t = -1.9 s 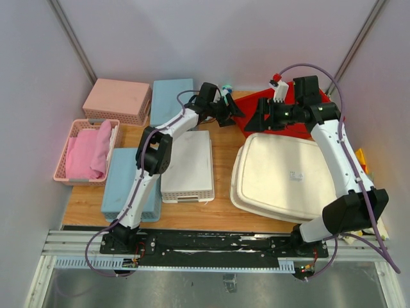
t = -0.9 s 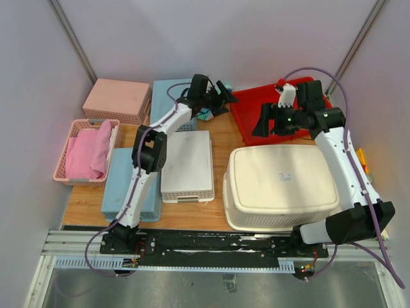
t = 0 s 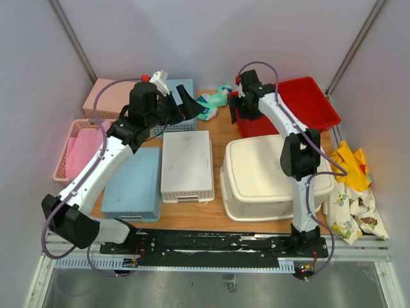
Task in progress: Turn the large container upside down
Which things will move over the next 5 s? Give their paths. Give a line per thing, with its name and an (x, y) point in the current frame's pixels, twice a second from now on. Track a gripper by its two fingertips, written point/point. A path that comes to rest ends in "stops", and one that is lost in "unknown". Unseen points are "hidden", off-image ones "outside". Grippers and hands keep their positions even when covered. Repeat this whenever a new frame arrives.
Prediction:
red plastic tray: (284, 109) (283, 109) (282, 109) (281, 110) (282, 109) (281, 109) (274, 108) (245, 96) (242, 98) (245, 101) (247, 95)
robot's left gripper: (186, 113)/(203, 107) (183, 121)/(200, 116) (183, 123)/(200, 117) (204, 116)/(223, 111) (224, 116)/(241, 112) (233, 119)/(238, 118) (225, 104)/(229, 104) (213, 77)/(217, 76) (212, 81)/(216, 80) (213, 83)/(217, 83) (196, 62)/(216, 58)
robot's right gripper: (234, 123)/(250, 120) (238, 125)/(240, 125) (241, 92)/(242, 92) (265, 109)/(284, 110) (298, 104)/(319, 107) (293, 105)/(313, 109) (291, 106)/(310, 110) (268, 113)/(285, 110) (224, 131)/(232, 115) (216, 124)/(217, 123) (217, 108)/(219, 106)

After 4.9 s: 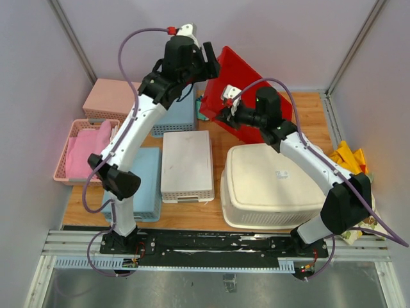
red plastic tray: (245, 98) (255, 83) (241, 80) (238, 84) (242, 88) (243, 90) (244, 90) (247, 90) (255, 92) (268, 90) (267, 97)
robot's left gripper: (201, 69)/(219, 66) (185, 63)/(205, 58) (189, 85)/(208, 82) (178, 79)/(200, 73) (202, 68)/(223, 64) (220, 79)/(236, 76) (224, 82)/(238, 78) (228, 83)/(242, 80) (239, 85)/(253, 85) (246, 98)/(263, 99) (218, 85)/(237, 84)
robot's right gripper: (216, 115)/(217, 113) (232, 69)/(234, 68) (232, 60)/(233, 59) (229, 75)/(230, 74) (232, 93)/(233, 92) (232, 96)/(234, 93) (241, 103)/(249, 95) (266, 67)/(272, 70) (266, 66)/(272, 77) (283, 75)/(283, 77) (301, 80)/(300, 83)

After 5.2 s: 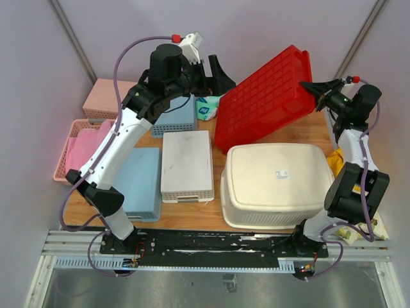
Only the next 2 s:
red plastic tray: (265, 101) (263, 108) (269, 127) stops
robot's left gripper: (216, 85)/(235, 84) (213, 94)/(233, 93) (203, 100)/(224, 99) (166, 129)/(187, 130) (138, 153)/(159, 152)
robot's right gripper: (299, 86)/(297, 89) (306, 94)/(311, 107) (326, 125)/(342, 134) (287, 127)/(307, 127) (291, 145)/(312, 145)

